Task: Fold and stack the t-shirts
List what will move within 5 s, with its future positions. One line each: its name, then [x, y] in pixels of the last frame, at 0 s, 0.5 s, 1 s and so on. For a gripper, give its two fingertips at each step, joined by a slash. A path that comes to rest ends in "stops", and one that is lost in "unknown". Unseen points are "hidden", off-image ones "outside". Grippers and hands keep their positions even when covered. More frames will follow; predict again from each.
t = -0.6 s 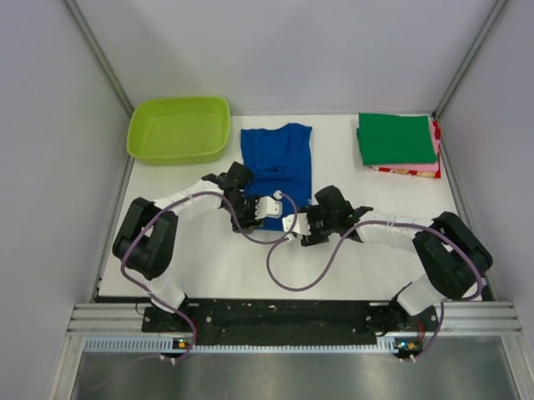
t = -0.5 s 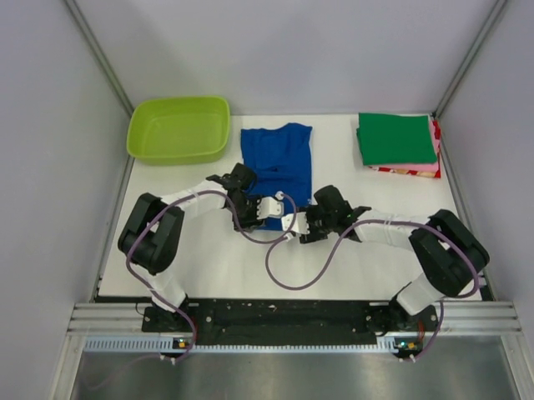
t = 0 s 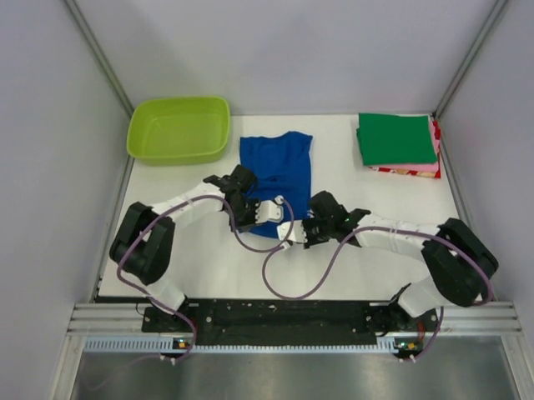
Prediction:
blue printed t-shirt: [276, 185] [274, 214] [274, 235] [277, 222] [274, 214] [268, 206] [269, 204] [271, 203] [270, 202] [270, 198] [301, 175]
robot's left gripper: [247, 230]/[247, 230] [230, 261]/[230, 261] [241, 210]/[241, 210] [254, 188]/[254, 188] [243, 178]/[245, 181] [235, 165]/[239, 170] [239, 189]/[241, 192] [235, 182]/[240, 187] [233, 207]/[237, 211] [228, 205]/[232, 210] [206, 176]/[223, 195]
robot's right gripper: [305, 233]/[305, 232] [304, 268]/[304, 267] [314, 220]/[314, 219] [319, 202]/[319, 202] [333, 202]/[337, 198] [313, 189]/[319, 186] [289, 183]/[293, 184] [293, 176]/[313, 179] [295, 201]/[310, 205] [292, 196]/[293, 196] [324, 167]/[325, 167]

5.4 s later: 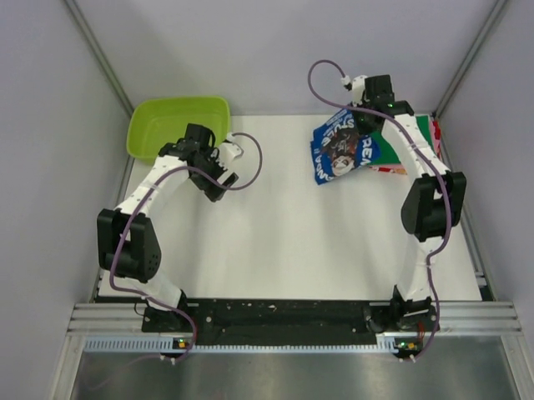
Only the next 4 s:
blue printed t-shirt: [344, 148] [371, 133] [383, 128] [394, 129] [402, 137] stops
robot's left gripper: [203, 178]/[220, 198] [201, 178]/[217, 197] [200, 178]/[217, 197] [198, 177]/[216, 197] [197, 177]/[214, 197] [202, 188]/[218, 207] [194, 189]/[219, 201] [188, 196]/[214, 201] [186, 190]/[213, 195]
robot's right gripper: [360, 130]/[360, 130] [391, 109]/[392, 108] [406, 108]/[407, 107] [430, 113]/[431, 112] [426, 133]/[456, 126] [403, 116]/[437, 111] [368, 193]/[398, 191] [374, 200]/[405, 202] [374, 196]/[405, 198]

